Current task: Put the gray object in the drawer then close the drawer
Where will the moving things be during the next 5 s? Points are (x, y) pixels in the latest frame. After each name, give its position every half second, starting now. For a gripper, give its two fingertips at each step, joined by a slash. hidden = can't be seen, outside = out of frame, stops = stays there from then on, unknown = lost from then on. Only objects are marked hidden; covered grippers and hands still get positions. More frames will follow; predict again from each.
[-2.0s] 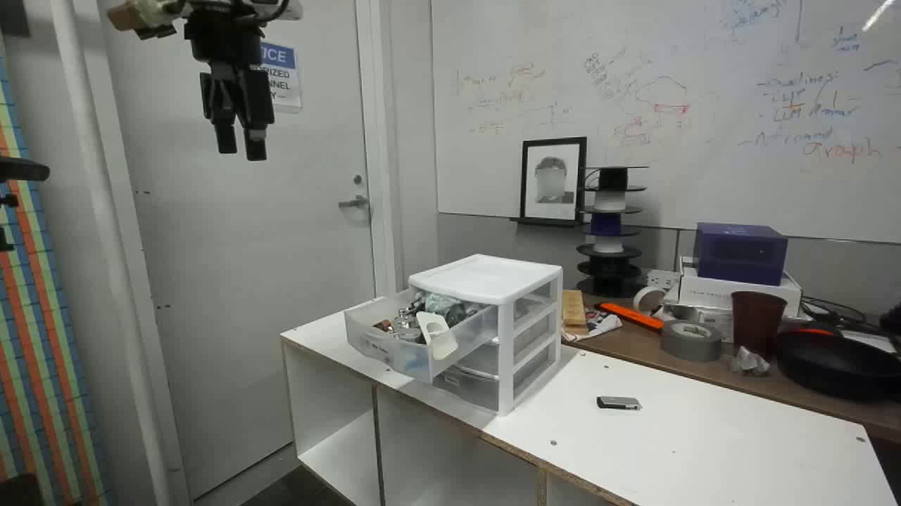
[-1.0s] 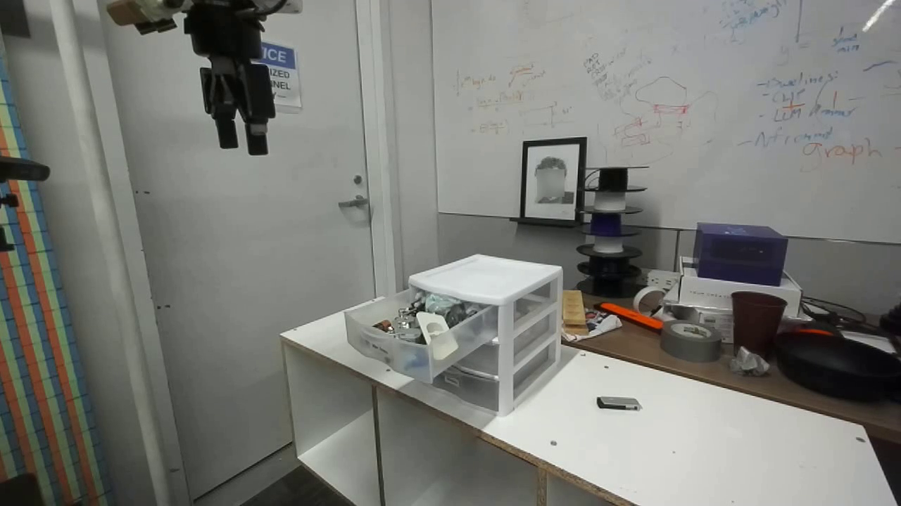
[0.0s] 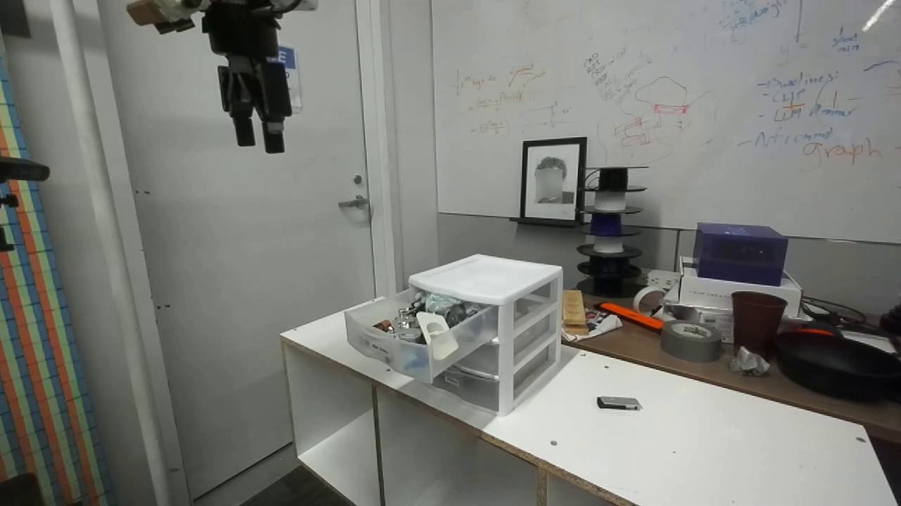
gray USB flash drive: (618, 403) (618, 403) (618, 403) (618, 403) (618, 403) (618, 403) (618, 403) (618, 403) (618, 403) (617, 403) (609, 385)
gripper: (275, 153)/(247, 148) (362, 122)/(334, 118) (483, 132)/(450, 127) (567, 188)/(533, 176) (617, 247)/(584, 225) (626, 322)/(597, 290) (627, 372)/(600, 336) (630, 382)/(602, 346) (629, 413)/(602, 374) (622, 414)/(608, 393) (612, 397)/(606, 389)

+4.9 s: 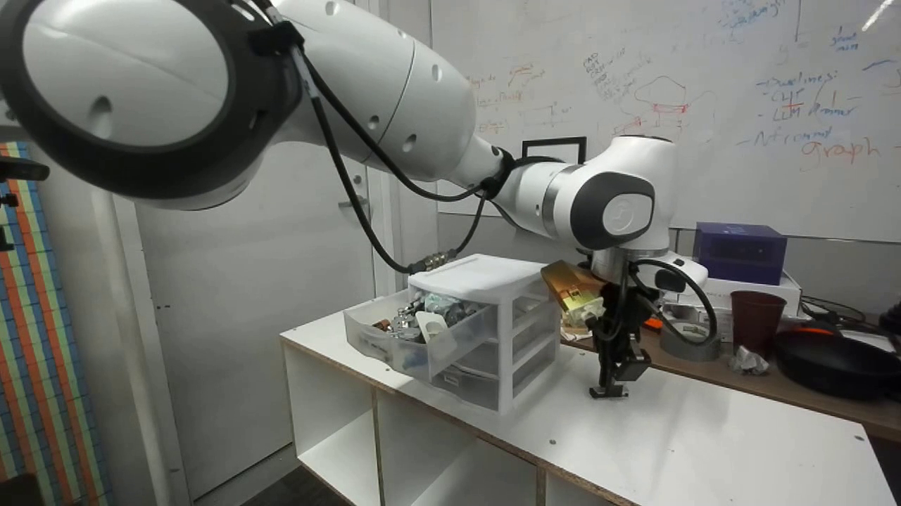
gray USB flash drive: (608, 392) (612, 341) (563, 261) (509, 178) (450, 216) (421, 227) (396, 263) (394, 293) (395, 306) (401, 312) (403, 313)
gripper: (613, 399)/(608, 391) (613, 349)/(607, 343) (626, 220)/(617, 218) (520, 173)/(513, 171) (457, 216)/(448, 214) (428, 227)/(418, 225) (401, 261)/(390, 259) (401, 293)/(390, 290) (404, 304)/(393, 302) (410, 304)/(373, 297) (408, 256)/(359, 252)

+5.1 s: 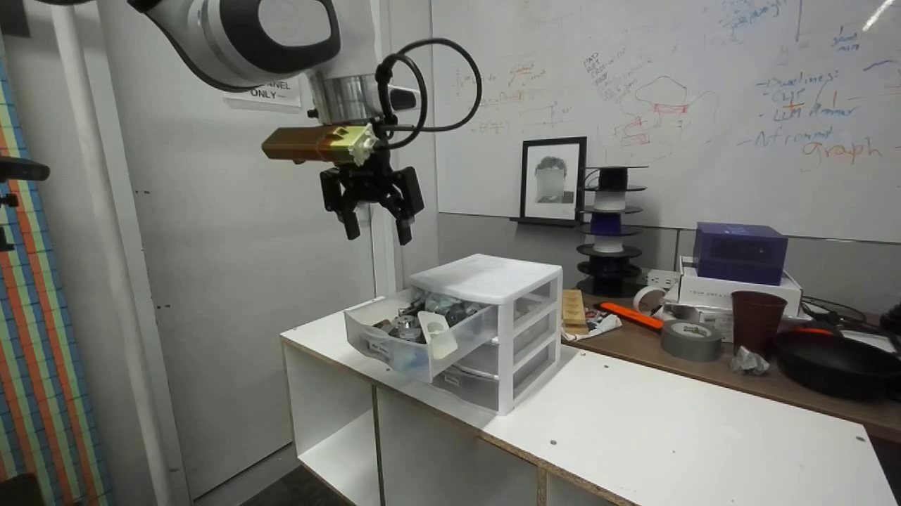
translucent plastic drawer: (421, 335) (421, 335) (421, 335) (421, 335) (421, 335) (421, 335) (421, 335) (422, 334) (435, 329) (457, 318) (475, 310)
gripper: (404, 243)/(356, 240) (389, 215)/(342, 211) (371, 231)/(323, 223) (355, 291)/(298, 281) (350, 352)/(285, 340) (362, 386)/(313, 376) (357, 380)/(347, 378) (362, 356)/(362, 355) (374, 351)/(374, 351) (403, 335)/(403, 334) (431, 329)/(430, 329)

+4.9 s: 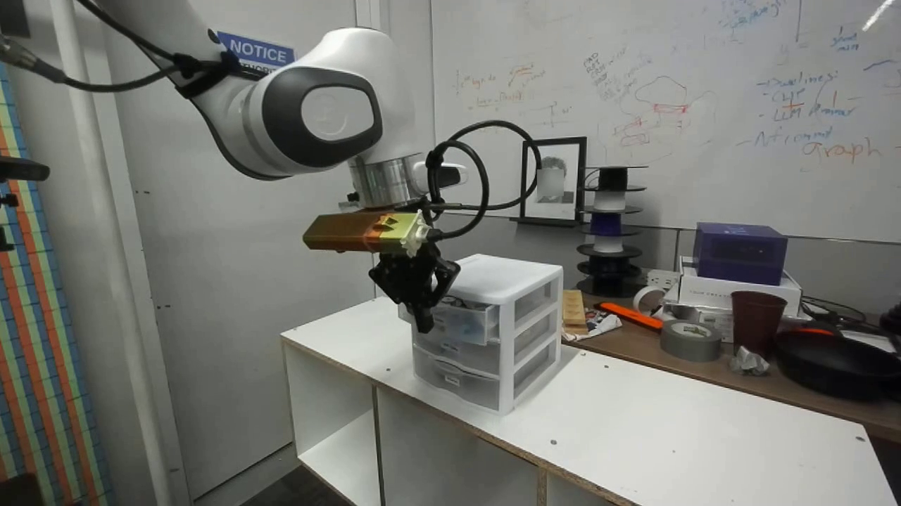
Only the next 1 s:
gripper: (426, 330)/(426, 330) (450, 321)/(449, 321) (444, 304)/(429, 304)

